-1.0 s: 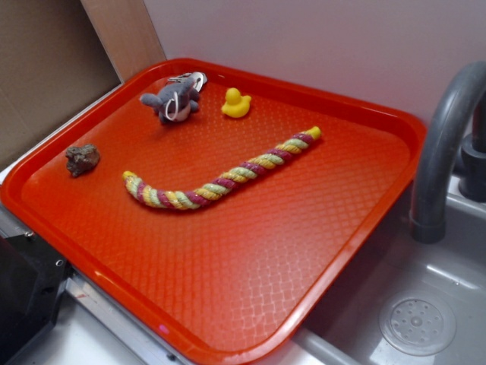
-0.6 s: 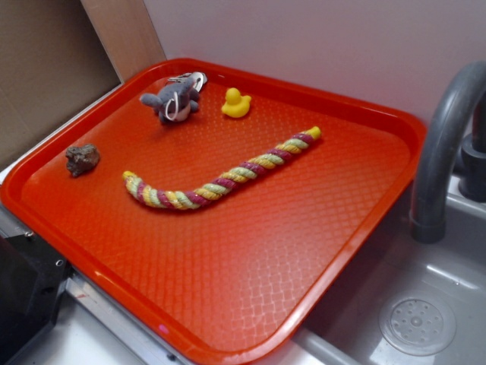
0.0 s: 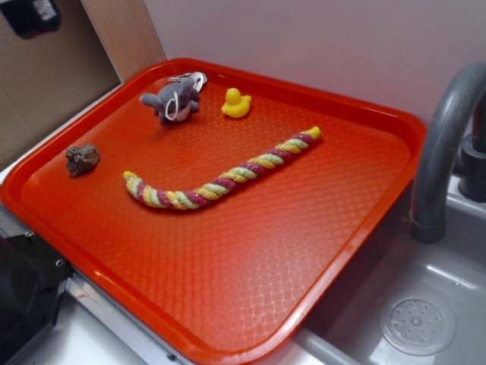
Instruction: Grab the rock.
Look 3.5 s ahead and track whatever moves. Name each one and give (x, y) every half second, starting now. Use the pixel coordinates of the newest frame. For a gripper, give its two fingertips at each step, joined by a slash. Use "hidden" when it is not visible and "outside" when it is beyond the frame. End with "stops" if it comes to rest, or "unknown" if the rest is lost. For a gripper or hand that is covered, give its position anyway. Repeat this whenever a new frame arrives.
brown rock: (82, 160) (82, 160) (82, 160) (82, 160) (82, 160) (82, 160) (81, 154) (66, 111)
robot's right gripper: outside/(38, 28) (20, 71)/(77, 62) (30, 94)/(85, 92) (37, 119)/(90, 121) (67, 149)/(114, 146) (70, 154)/(107, 153) (72, 155)/(105, 155) (58, 103)/(94, 97)

